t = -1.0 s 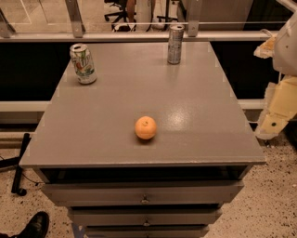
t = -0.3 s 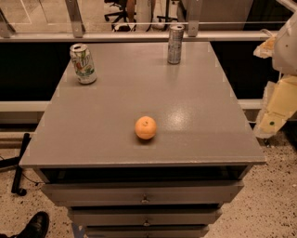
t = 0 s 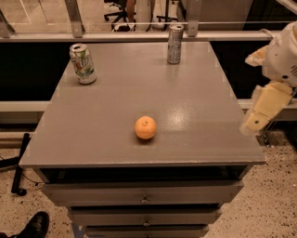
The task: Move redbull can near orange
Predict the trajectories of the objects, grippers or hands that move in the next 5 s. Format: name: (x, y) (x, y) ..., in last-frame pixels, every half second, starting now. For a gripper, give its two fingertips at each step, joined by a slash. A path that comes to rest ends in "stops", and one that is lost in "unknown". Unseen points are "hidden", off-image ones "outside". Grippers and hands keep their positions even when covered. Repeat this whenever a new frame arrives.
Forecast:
silver redbull can: (175, 45) (175, 45) (175, 45) (175, 45) (175, 45) (175, 45) (175, 45) (175, 45) (175, 45) (179, 43) (185, 41)
white robot gripper with yellow fingers: (245, 131)/(247, 60) (215, 107)/(227, 53) (206, 99)/(221, 51) (204, 95)/(221, 49) (200, 83)/(225, 40) (190, 67)/(220, 31) (179, 56)/(211, 25) (169, 52)/(197, 26) (164, 50)/(187, 30) (172, 45)/(183, 33) (178, 43)/(190, 32)

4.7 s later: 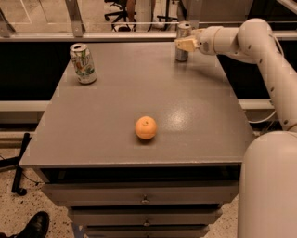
silver redbull can: (183, 42) (186, 41) (188, 49) (188, 58) (185, 61) (186, 68) (188, 75) (187, 86) (181, 99) (175, 107) (173, 109)
white robot gripper with yellow fingers: (176, 43)/(187, 33) (180, 42)/(191, 31) (181, 50)/(194, 39) (181, 59)/(194, 47) (178, 62)/(191, 50) (179, 70)/(193, 55) (180, 78)/(194, 60) (179, 90)/(193, 70) (173, 103)/(187, 83) (168, 112)/(181, 90) (172, 117)/(184, 87)

